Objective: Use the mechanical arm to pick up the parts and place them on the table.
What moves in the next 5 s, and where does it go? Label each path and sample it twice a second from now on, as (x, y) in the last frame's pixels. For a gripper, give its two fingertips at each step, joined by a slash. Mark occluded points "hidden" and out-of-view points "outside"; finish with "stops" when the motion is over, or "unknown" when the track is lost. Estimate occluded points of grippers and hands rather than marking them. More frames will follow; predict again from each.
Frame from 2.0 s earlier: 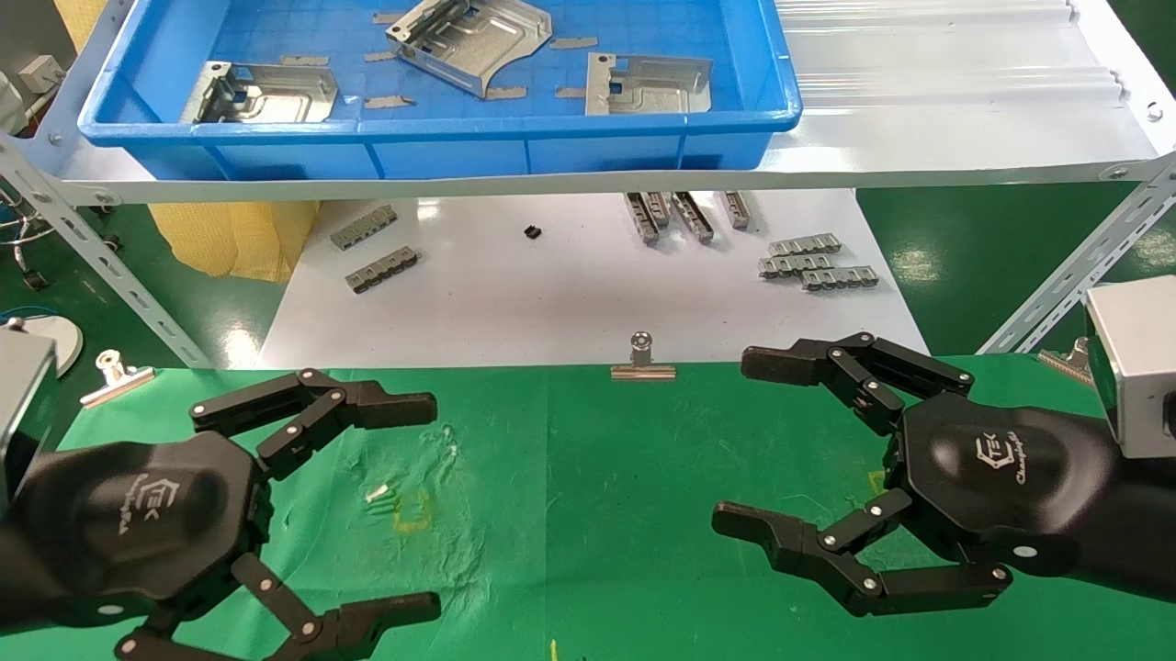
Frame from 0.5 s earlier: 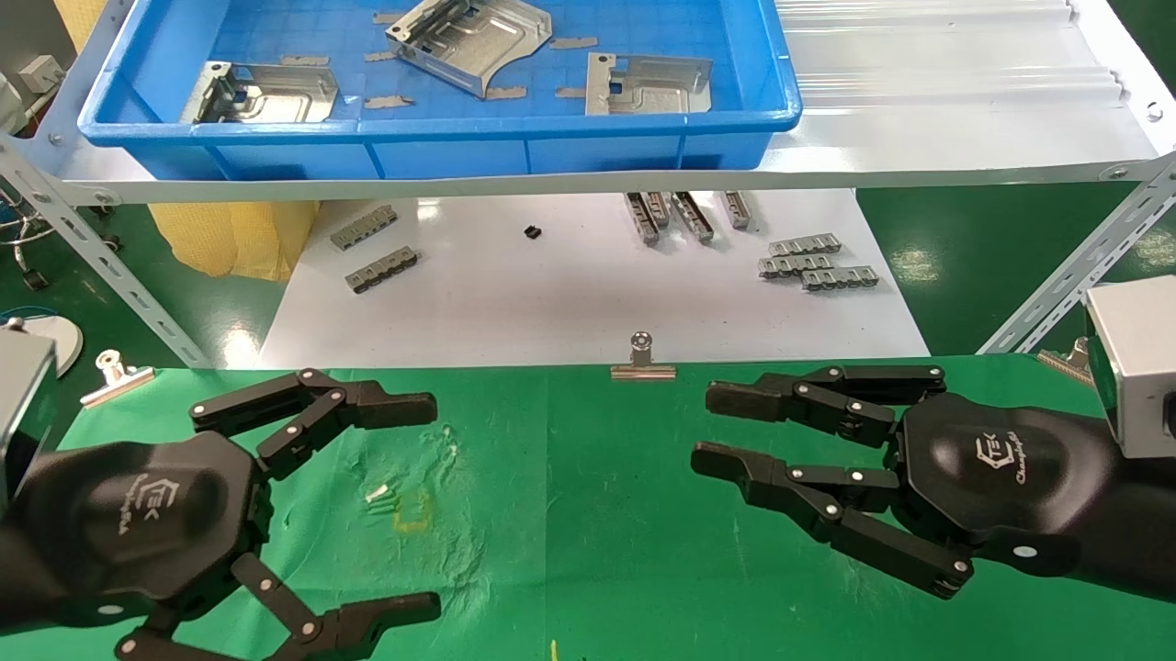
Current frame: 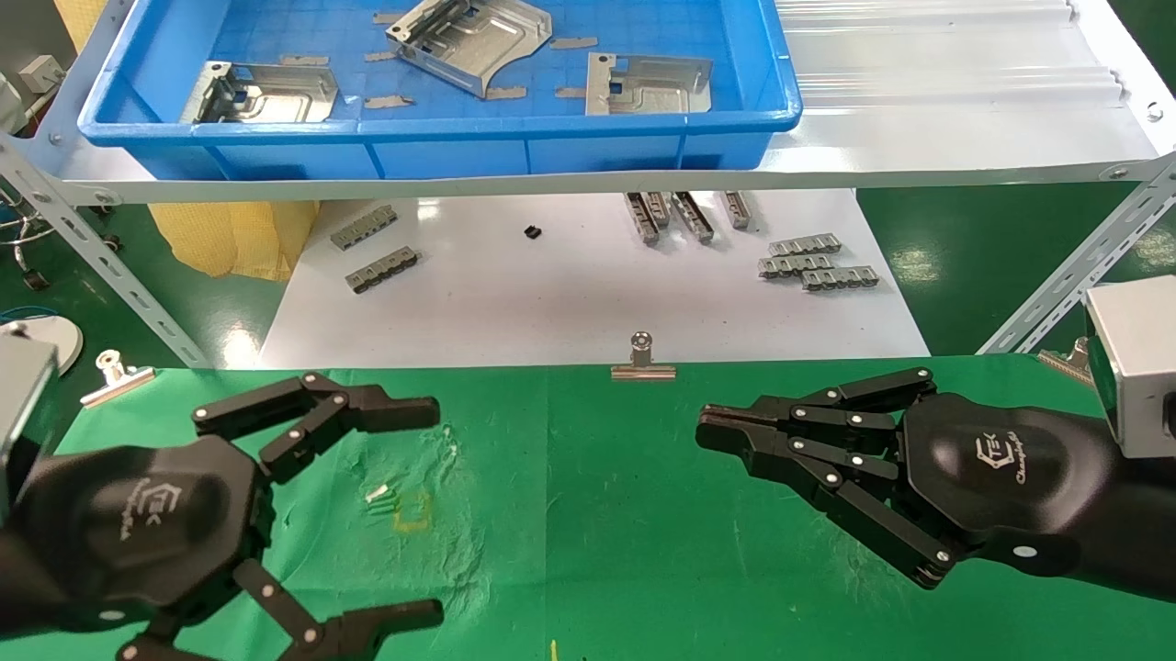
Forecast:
stamped metal bracket: (470, 39) (470, 39) (470, 39) (470, 39) (478, 26) (485, 14) (486, 42) (464, 235) (441, 406) (412, 490) (421, 513)
robot's left gripper: (438, 514)/(428, 366) (471, 119)/(422, 36) (471, 18)/outside (458, 22)/outside (462, 27)/(416, 4) outside outside (479, 94)/(473, 79) (438, 393)/(438, 380) (417, 462)/(418, 451) (417, 464)/(418, 448)
robot's right gripper: (757, 435)/(759, 420) (757, 430)/(758, 424) (757, 430)/(758, 424) (757, 436)/(759, 419) (760, 459)/(767, 401) (773, 487)/(784, 383) (780, 498)/(791, 378) stops

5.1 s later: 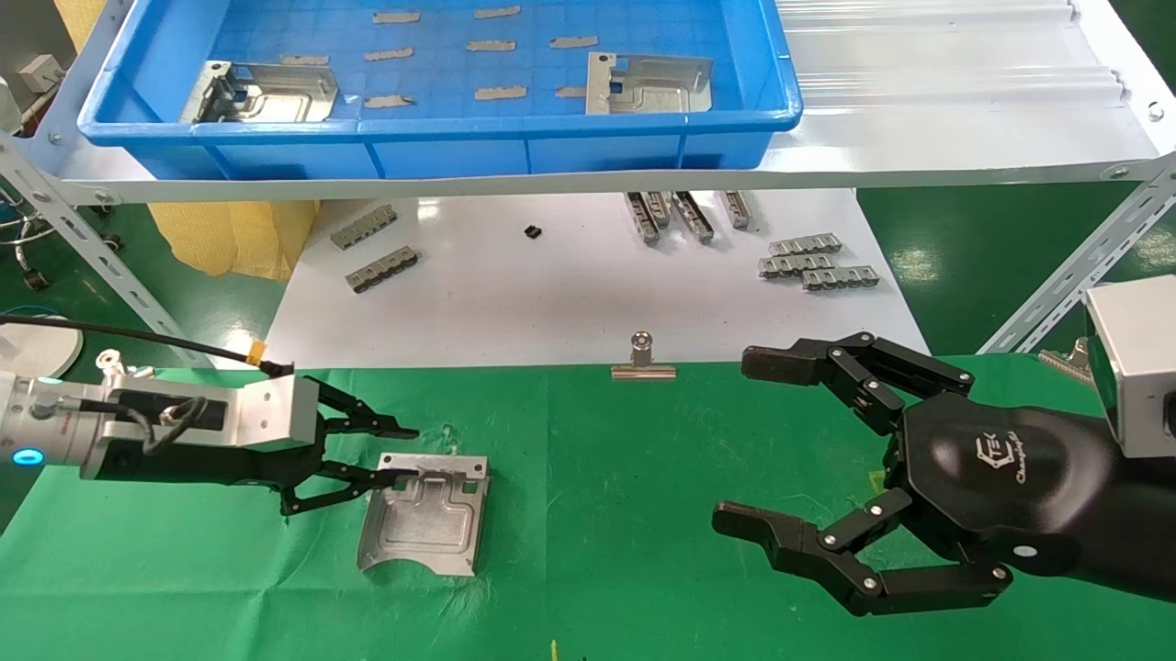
robot's left gripper: (418, 463)/(419, 442) (420, 448)/(414, 398) (424, 454)/(413, 378) (434, 447)/(417, 359) (437, 456)/(420, 356) (435, 514)/(424, 384) (432, 603)/(432, 434) (432, 593)/(431, 429) stops

